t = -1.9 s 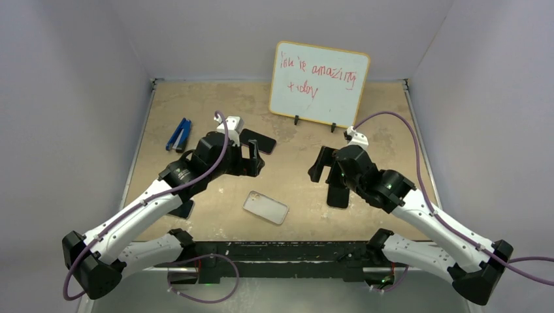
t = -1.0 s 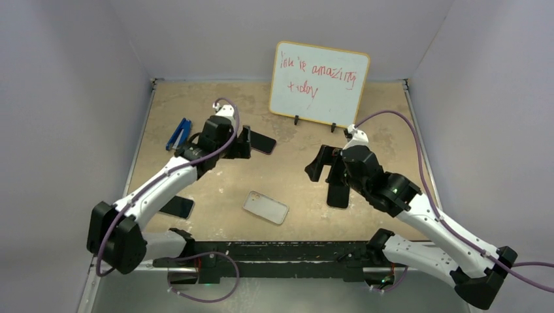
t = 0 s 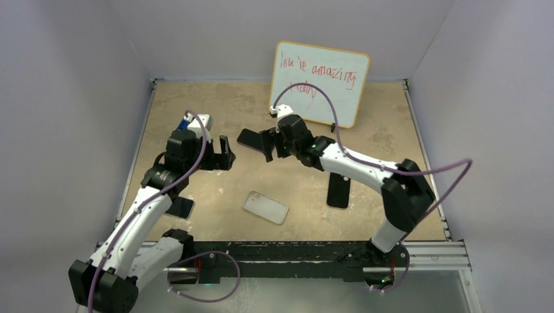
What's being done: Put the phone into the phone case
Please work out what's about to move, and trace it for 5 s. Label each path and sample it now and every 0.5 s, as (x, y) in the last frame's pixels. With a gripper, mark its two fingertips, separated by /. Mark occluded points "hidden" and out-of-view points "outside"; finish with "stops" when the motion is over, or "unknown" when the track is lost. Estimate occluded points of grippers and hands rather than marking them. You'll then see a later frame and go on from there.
black phone with purple edge: (257, 141) (257, 141) (257, 141) (261, 142) (280, 150) (294, 163) (304, 175) (309, 184) (309, 187) (304, 186) (293, 190)
robot's left gripper: (209, 154)/(234, 156) (204, 157)/(229, 160) (203, 157)/(229, 161) (205, 160)/(231, 162) (216, 176)/(239, 174) (229, 201)/(246, 194) (238, 209)/(252, 204) (249, 197)/(255, 195) (249, 194)/(256, 192) (250, 197)/(256, 195) (244, 194)/(255, 191)
robot's right gripper: (265, 151)/(287, 142) (253, 152)/(270, 139) (252, 148)/(267, 135) (256, 145)/(268, 135) (274, 153)/(289, 147) (289, 167)/(306, 164) (297, 178)/(315, 175) (302, 185)/(319, 183) (300, 188)/(317, 185) (296, 187)/(313, 185) (283, 188)/(299, 185)

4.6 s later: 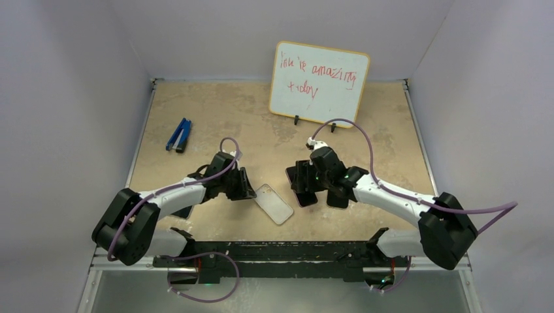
black phone with purple edge: (301, 186) (290, 191) (279, 197) (271, 202) (271, 204) (271, 204) stops
robot's left gripper: (251, 196)/(255, 195) (235, 186)/(253, 182) (214, 175)/(238, 170) (212, 179)/(236, 174) (220, 186)/(241, 181) (232, 196)/(248, 191) (248, 202)/(256, 199) (254, 201)/(256, 200) (255, 195)/(260, 193) (256, 210)/(261, 208) (260, 215)/(264, 213)
robot's right gripper: (293, 186)/(310, 184) (279, 190)/(293, 186) (265, 201)/(279, 194) (264, 206)/(278, 198) (263, 206)/(279, 197) (267, 202)/(280, 195) (277, 199)/(285, 197) (277, 204)/(282, 203) (277, 209)/(282, 210) (278, 210)/(283, 210) (280, 214)/(285, 214)

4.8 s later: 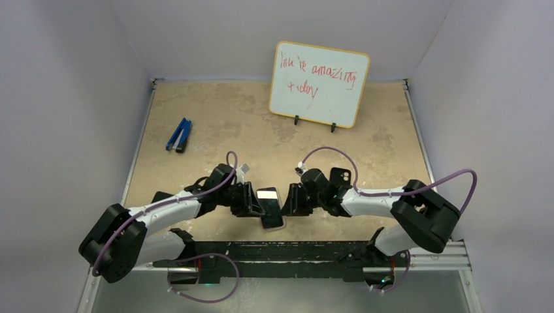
black phone with purple edge: (271, 208) (271, 208) (272, 208) (272, 209) (273, 209) (273, 209) (271, 208) (266, 208) (269, 206) (273, 191) (276, 182)
pale beige phone case: (271, 208) (271, 208) (272, 208) (272, 209) (273, 209) (273, 209) (271, 208) (267, 208) (270, 206) (273, 191) (276, 182)
robot's left gripper: (260, 214)/(264, 212) (260, 219)/(265, 218) (264, 221)/(267, 220) (264, 219)/(269, 218) (259, 209)/(263, 207) (262, 209)/(263, 208) (261, 210)/(262, 210) (262, 214)/(263, 214) (262, 214)/(264, 212) (257, 185)/(270, 183) (259, 171)/(270, 174)
robot's right gripper: (280, 213)/(285, 214) (280, 216)/(285, 216) (281, 217)/(284, 217) (281, 216)/(285, 216) (277, 209)/(287, 210) (270, 206)/(281, 208) (267, 203)/(275, 207) (263, 202)/(268, 204) (269, 208)/(271, 208) (273, 194)/(274, 194) (278, 182)/(278, 182)

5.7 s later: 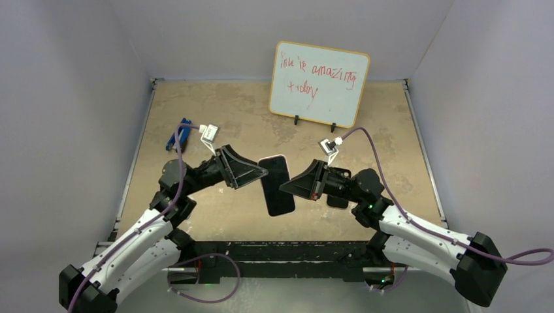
black phone with purple edge: (276, 185) (278, 187) (278, 184) (280, 173) (284, 164) (286, 167) (281, 179) (278, 184) (278, 188) (277, 192) (275, 199)
pale beige phone case: (276, 185) (278, 187) (278, 184) (280, 173) (284, 164) (286, 167) (281, 179) (278, 184) (278, 188) (278, 192) (276, 199)
robot's left gripper: (266, 166)/(267, 170) (267, 167)/(267, 167) (268, 167)/(269, 167) (269, 175)/(271, 175) (272, 181)/(273, 180) (273, 182)/(274, 182) (264, 179)/(272, 177) (266, 169)/(270, 168) (266, 168)/(268, 168) (238, 177)/(259, 174) (209, 185)/(232, 175)
robot's right gripper: (280, 186)/(279, 185) (282, 188)/(281, 187) (279, 184)/(279, 184) (284, 166)/(285, 167) (285, 163)/(286, 163) (286, 165)/(287, 165) (282, 179)/(283, 179) (278, 183)/(279, 183) (278, 185)/(278, 185) (279, 194)/(280, 194) (275, 197)/(277, 198)

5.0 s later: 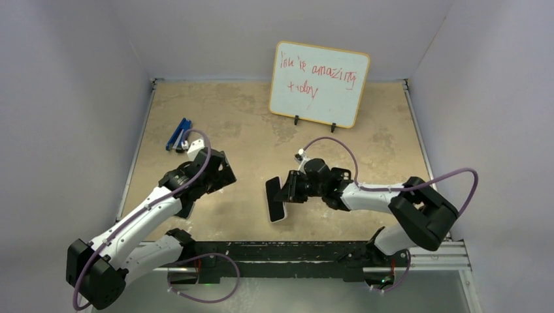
black phone case: (339, 188) (339, 188) (339, 188) (339, 188) (339, 187) (338, 187) (330, 192) (323, 196) stops
robot's left gripper: (208, 186)/(231, 176) (198, 192)/(220, 179) (202, 188)/(224, 175) (222, 177)/(244, 173) (221, 181)/(244, 178) (223, 185)/(245, 181) (202, 189)/(225, 178) (177, 192)/(198, 175) (165, 209)/(181, 189) (171, 215)/(184, 195) (174, 213)/(185, 195)
robot's right gripper: (275, 198)/(277, 198) (274, 197)/(287, 200) (296, 188)/(307, 191) (322, 181)/(329, 183) (325, 185)/(330, 187) (327, 188)/(327, 188) (312, 197)/(313, 197) (301, 192)/(322, 194) (302, 197)/(322, 198) stops

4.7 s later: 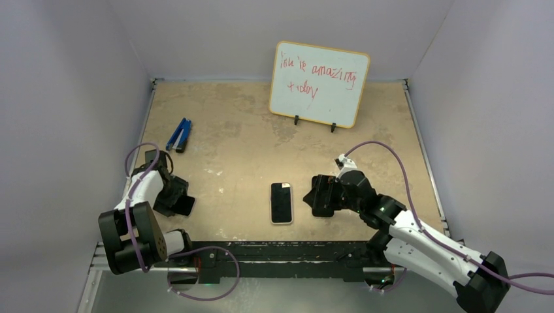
black phone with silver edge: (175, 202) (188, 198) (214, 192) (229, 191) (235, 193) (238, 194) (254, 190) (282, 190) (310, 190) (330, 190) (329, 192)
robot's left gripper: (173, 213)/(184, 195) (182, 210)/(194, 193) (214, 199)/(228, 185) (229, 200)/(242, 187) (233, 203)/(245, 190) (234, 203)/(247, 189) (240, 181)/(252, 171) (253, 178)/(264, 172) (292, 178)/(305, 178) (305, 187)/(316, 188) (311, 191)/(319, 191)
robot's right gripper: (305, 198)/(325, 198) (304, 197)/(324, 197) (292, 192)/(308, 192) (260, 199)/(271, 198) (242, 199)/(252, 199) (245, 199)/(245, 199) (263, 196)/(263, 196) (299, 185)/(299, 185) (325, 193)/(325, 193) (333, 200)/(334, 200) (332, 205)/(333, 206)

